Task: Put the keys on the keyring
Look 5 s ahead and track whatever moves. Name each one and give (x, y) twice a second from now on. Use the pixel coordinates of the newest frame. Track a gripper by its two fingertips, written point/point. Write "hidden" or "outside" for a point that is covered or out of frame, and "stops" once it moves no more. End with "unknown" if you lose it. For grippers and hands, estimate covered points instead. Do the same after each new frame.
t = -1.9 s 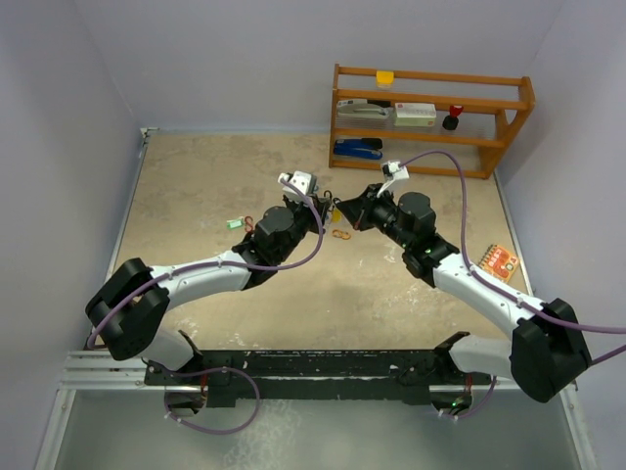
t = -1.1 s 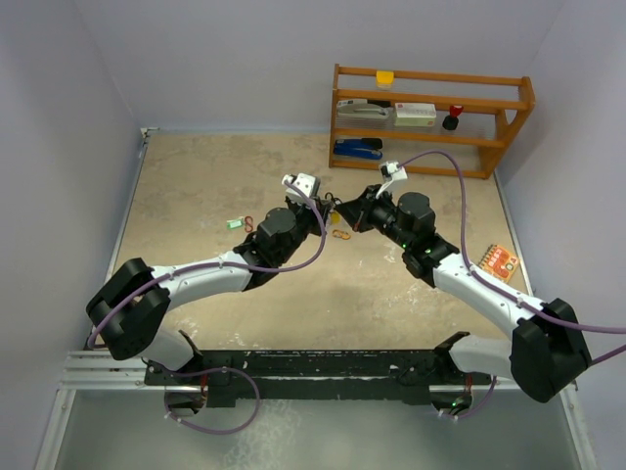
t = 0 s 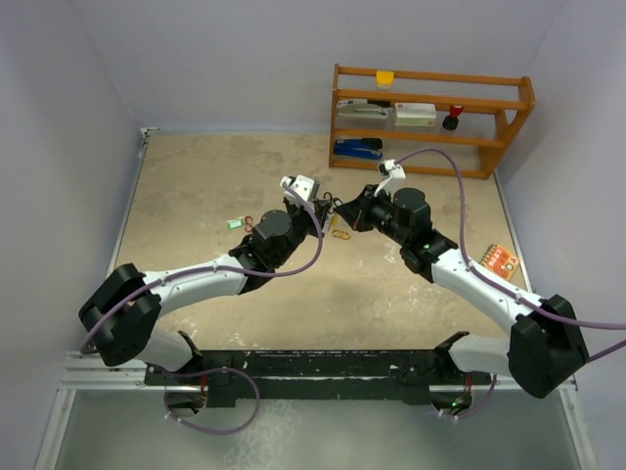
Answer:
key with yellow tag: (334, 218) hidden hidden hidden hidden hidden hidden (267, 225) stops
robot's left gripper: (330, 202)/(331, 202) (319, 198)/(321, 198) (281, 204)/(283, 204) (263, 210)/(265, 210) (244, 212)/(266, 209) (275, 201)/(297, 201) (296, 186)/(318, 186) (299, 188)/(320, 188) (302, 184)/(322, 184) (307, 183)/(315, 183) (309, 183)/(310, 183)
robot's right gripper: (338, 207)/(338, 207) (336, 207)/(354, 206) (342, 209)/(361, 209) (345, 208)/(364, 208) (344, 208)/(364, 208) (339, 215)/(360, 215) (342, 216)/(363, 216) (352, 208)/(374, 208) (358, 209)/(380, 209) stops

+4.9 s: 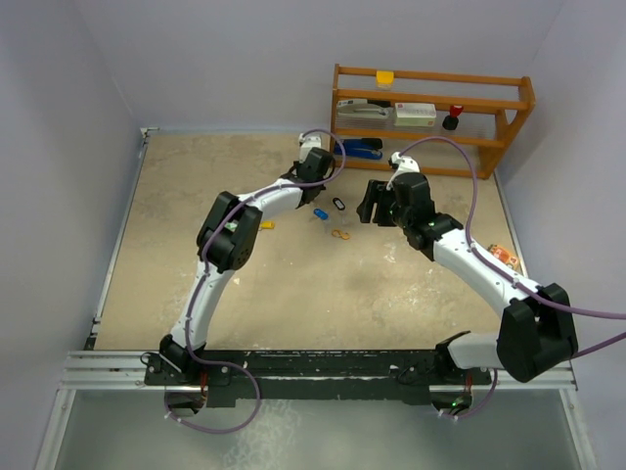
robot's left gripper: (310, 182)/(311, 182) (286, 197)/(288, 197) (271, 181)/(272, 181) stops
robot's right gripper: (359, 208)/(381, 209) (346, 218)/(366, 217) (329, 218)/(348, 216) (328, 213)/(344, 211) (318, 211)/(333, 209) (312, 217)/(326, 214) (320, 219)/(325, 218) (328, 222)/(328, 222) (321, 217)/(338, 215) (315, 215)/(332, 212) (321, 215)/(333, 213)

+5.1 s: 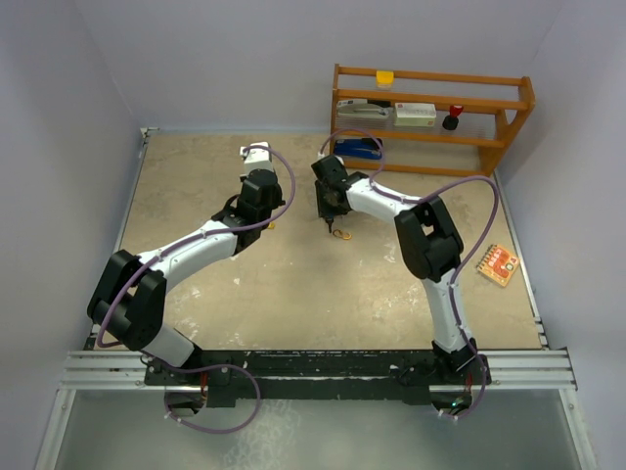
robot's left gripper: (271, 185)/(272, 184) (270, 187)/(272, 187) (270, 187)/(272, 187) (270, 187)/(272, 187) (270, 187)/(272, 187) (270, 187)/(272, 187) (270, 187)/(272, 187) (270, 187)/(272, 187) (282, 186)/(283, 186) stops
robot's right gripper: (324, 215)/(333, 214) (331, 218)/(332, 218) (322, 213)/(333, 212) (310, 210)/(322, 206) (310, 214)/(321, 210) (312, 211)/(317, 210) (310, 212)/(315, 211) (315, 206)/(320, 205) (319, 201)/(323, 200) (317, 204)/(328, 200) (323, 227)/(334, 225)

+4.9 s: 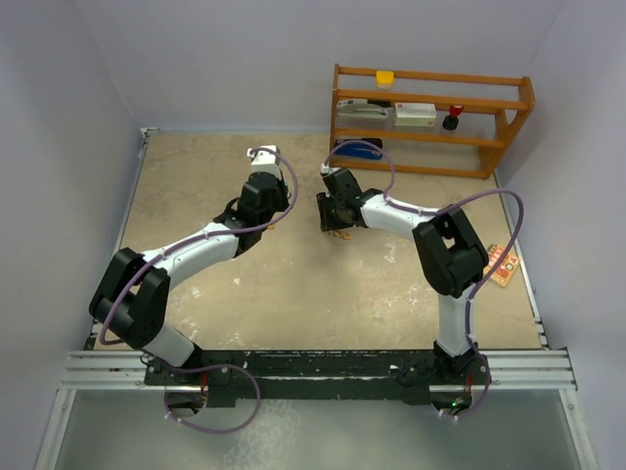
key with blue tag: (329, 221) (328, 221) (327, 218) (325, 215) (323, 213) (322, 213) (322, 213) (323, 213) (333, 212) (329, 206) (323, 203)
robot's left gripper: (284, 188)/(286, 188) (284, 188)/(285, 188) (284, 190)/(285, 190) (283, 190)/(285, 190) (283, 190)/(285, 190) (283, 190)/(285, 190) (283, 190)/(285, 190) (283, 190)/(285, 190) (290, 190)/(292, 190) (308, 192)/(310, 192) (311, 191)/(313, 192)
robot's right gripper: (323, 227)/(334, 225) (324, 221)/(335, 221) (321, 212)/(328, 213) (322, 213)/(327, 213) (325, 215)/(328, 215) (323, 215)/(329, 214) (320, 210)/(327, 210) (326, 211)/(326, 211) (335, 202)/(335, 202) (332, 196)/(332, 196) (324, 196)/(324, 196)

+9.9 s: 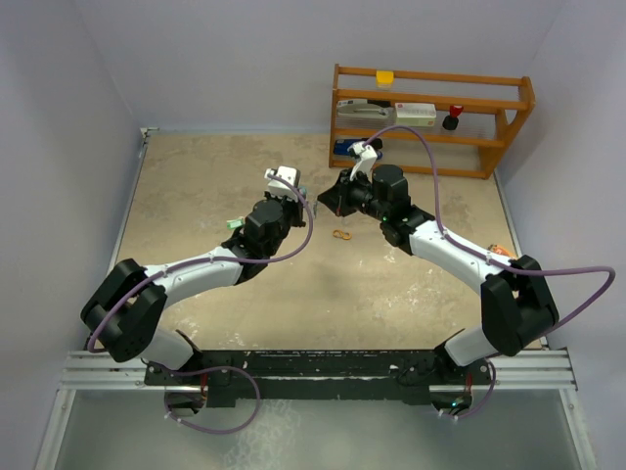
key with blue tag: (316, 207) (314, 208) (312, 209) (308, 206) (303, 200) hidden hidden hidden hidden (277, 218) (277, 218)
robot's left gripper: (303, 195)/(305, 195) (306, 196)/(308, 197) (308, 197)/(309, 197) (309, 194)/(310, 195) (303, 190)/(305, 190) (291, 194)/(293, 194) (274, 207)/(276, 207) (263, 209)/(282, 208) (258, 196)/(279, 194) stops
robot's right gripper: (319, 196)/(319, 196) (317, 198)/(317, 198) (314, 201)/(314, 201) (314, 201)/(314, 201) (311, 203)/(321, 200) (318, 202)/(331, 199) (326, 196)/(345, 194) (332, 209)/(352, 207) (333, 223)/(356, 219) (330, 232)/(351, 228) (329, 235)/(350, 230)

